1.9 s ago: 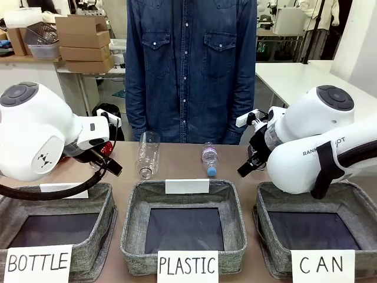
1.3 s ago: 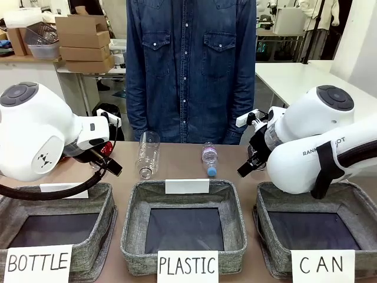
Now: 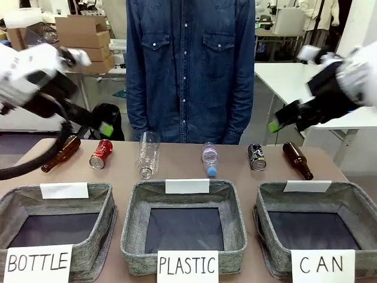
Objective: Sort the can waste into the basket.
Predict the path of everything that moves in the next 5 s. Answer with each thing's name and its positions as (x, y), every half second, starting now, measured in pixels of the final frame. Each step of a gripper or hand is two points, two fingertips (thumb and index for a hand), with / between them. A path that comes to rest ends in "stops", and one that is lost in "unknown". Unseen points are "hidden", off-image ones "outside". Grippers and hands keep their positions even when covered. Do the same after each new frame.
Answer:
small plastic bottle with blue cap: (210, 158) (210, 158) (210, 158) (210, 158) (210, 158) (210, 158) (205, 120) (197, 51) (191, 62) (187, 196) (185, 223)
hand on the right: outside outside outside outside outside (200, 161)/(206, 167) (197, 110)/(196, 133) (201, 41)/(180, 54) (193, 53)/(170, 70) (171, 198)/(181, 212) (177, 167)/(191, 183)
robot's left gripper: (111, 135)/(92, 126) (40, 110)/(40, 121) (25, 116)/(33, 129) (24, 115)/(30, 128) stops
robot's right gripper: (296, 127)/(270, 128) (330, 115)/(330, 85) (337, 111)/(344, 74) (340, 111)/(348, 74) (317, 115)/(303, 91) (334, 122)/(321, 99) (360, 136)/(351, 111) (312, 126)/(295, 106) (361, 131)/(348, 107) (318, 139)/(302, 119) (343, 133)/(331, 112)

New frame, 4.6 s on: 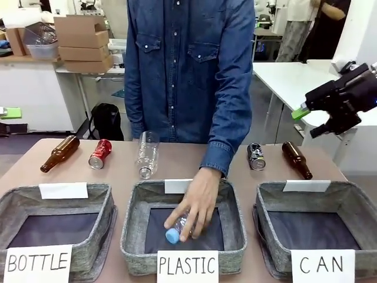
large clear plastic bottle: (148, 154) (148, 154) (148, 154) (148, 154) (148, 154) (148, 154) (148, 154) (148, 154) (152, 127) (164, 57) (173, 38)
black soda can: (257, 157) (257, 157) (257, 157) (257, 157) (257, 157) (257, 157) (257, 157) (257, 157) (257, 156) (259, 153) (274, 140)
hand on the left: outside outside outside outside outside outside (155, 120)/(153, 125) (161, 140)/(145, 146) (158, 122)/(149, 128) (151, 58)/(158, 67) (151, 37)/(166, 50)
hand on the right: (166, 226)/(183, 240) (180, 153)/(193, 169) (209, 141)/(213, 147) (212, 143)/(217, 147) (213, 143)/(217, 147) (215, 143)/(219, 147) stops
robot's right gripper: (312, 136)/(295, 118) (355, 135)/(344, 113) (327, 138)/(308, 121) (282, 140)/(261, 134) (269, 154)/(249, 152) (262, 156)/(242, 153) (265, 162)/(243, 160) (253, 160)/(246, 160) (254, 160)/(253, 160) (259, 160)/(250, 159) (270, 143)/(261, 141)

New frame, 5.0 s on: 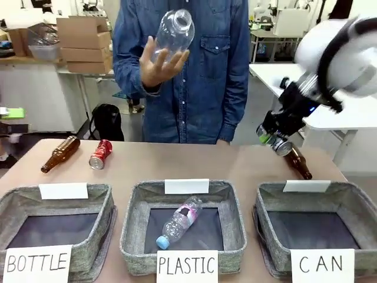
small plastic bottle with blue cap: (181, 222) (181, 222) (178, 220) (170, 218) stops
large clear plastic bottle: (173, 38) (192, 142) (201, 204) (199, 222) stops
black soda can: (274, 140) (322, 171) (341, 186) (347, 195) (315, 237) stops
brown glass bottle: (297, 160) (297, 160) (297, 160) (297, 160) (297, 160) (297, 160) (297, 160) (297, 160) (297, 160) (297, 160) (264, 122)
hand on the left: (151, 37)/(166, 50) (192, 128)/(187, 148) (214, 189)/(197, 208) (217, 210)/(204, 228) (191, 131)/(190, 140) (149, 141)/(145, 144) outside outside outside outside outside
hand on the right: (217, 143)/(221, 147) (220, 143)/(224, 147) (223, 143)/(226, 147) (224, 143)/(228, 147) (225, 144)/(229, 149) outside (211, 143)/(216, 147) (210, 143)/(214, 147) (223, 138)/(229, 142) (265, 150)/(279, 152) (261, 122)/(270, 125)
robot's left gripper: (23, 114)/(30, 127) (23, 114)/(30, 127) (23, 114)/(30, 127) (23, 114)/(30, 127) (23, 114)/(30, 127) (23, 114)/(30, 127) (23, 114)/(30, 127) (23, 114)/(30, 127) (23, 114)/(30, 127) (24, 115)/(30, 127) (79, 110)/(65, 118)
robot's right gripper: (270, 143)/(261, 141) (320, 179)/(315, 184) (330, 187)/(328, 194) (335, 187)/(341, 208) (337, 187)/(343, 208) (322, 176)/(322, 186) (307, 138)/(311, 117) (304, 141)/(307, 120) (307, 141)/(311, 119) stops

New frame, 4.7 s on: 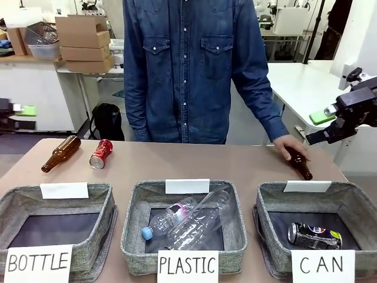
brown glass bottle: (297, 160) (242, 97) (187, 34) (184, 34) (186, 32) (135, 53) (58, 177) (42, 230) stops
hand on the left: outside outside (151, 141)/(147, 144) (168, 44)/(171, 72) (176, 34)/(188, 44) (147, 42)/(130, 49) (75, 177)/(45, 190) (65, 218)/(38, 235) (109, 176)/(95, 185) (144, 141)/(140, 145) outside
hand on the right: (289, 159)/(308, 160) (243, 97)/(244, 101) (197, 35)/(180, 43) (196, 35)/(179, 45) (203, 40)/(190, 52) (211, 133)/(215, 140) (222, 143)/(226, 145) (219, 142)/(223, 144) outside outside outside
robot's left gripper: (35, 113)/(36, 125) (96, 115)/(77, 122) (106, 131)/(87, 136) (106, 130)/(87, 137) (52, 131)/(43, 141) (14, 139)/(21, 147) outside outside outside outside (35, 93)/(42, 113)

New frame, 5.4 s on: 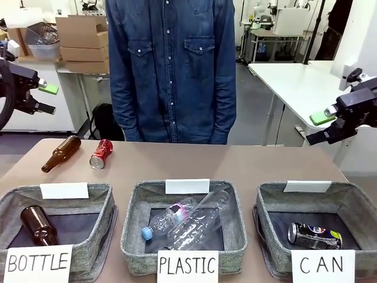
brown glass bottle: (62, 153) (62, 153) (62, 153) (108, 105) (125, 96) (91, 149) (66, 209) (73, 225) stops
hand on the left: outside (140, 114)/(141, 124) (72, 156)/(49, 155) (115, 102)/(105, 113) (125, 88)/(129, 108) (100, 143)/(85, 159) (78, 199)/(58, 218) (95, 201)/(85, 219) (146, 116)/(147, 126) (143, 140)/(138, 144) outside
robot's left gripper: (35, 93)/(42, 113) (57, 94)/(55, 111) (57, 96)/(54, 113) (20, 95)/(17, 112) outside (37, 101)/(34, 118) outside outside outside (64, 108)/(48, 123) (101, 121)/(82, 130)

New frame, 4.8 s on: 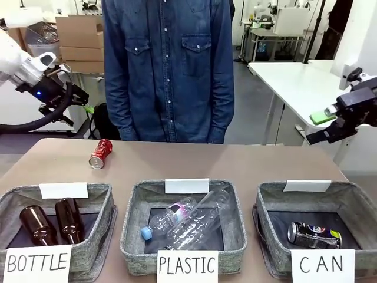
red soda can: (101, 154) (101, 154) (101, 154) (100, 154) (99, 154) (90, 142) (73, 153) (53, 171) (49, 176) (90, 147) (222, 121)
robot's left gripper: (93, 114)/(75, 125) (107, 135)/(87, 141) (114, 152)/(94, 155) (106, 156)/(104, 156) (106, 154)/(103, 154) (104, 144)/(94, 144) (73, 159)/(71, 153) (61, 183)/(64, 172) (61, 186)/(65, 175) (103, 157)/(106, 144) (234, 120)/(236, 109)
robot's right gripper: (307, 141)/(311, 120) (307, 141)/(311, 120) (307, 141)/(311, 120) (307, 141)/(311, 120) (307, 141)/(311, 120) (307, 141)/(311, 120) (308, 141)/(311, 120) (308, 141)/(311, 120) (308, 141)/(311, 120) (313, 134)/(316, 112) outside

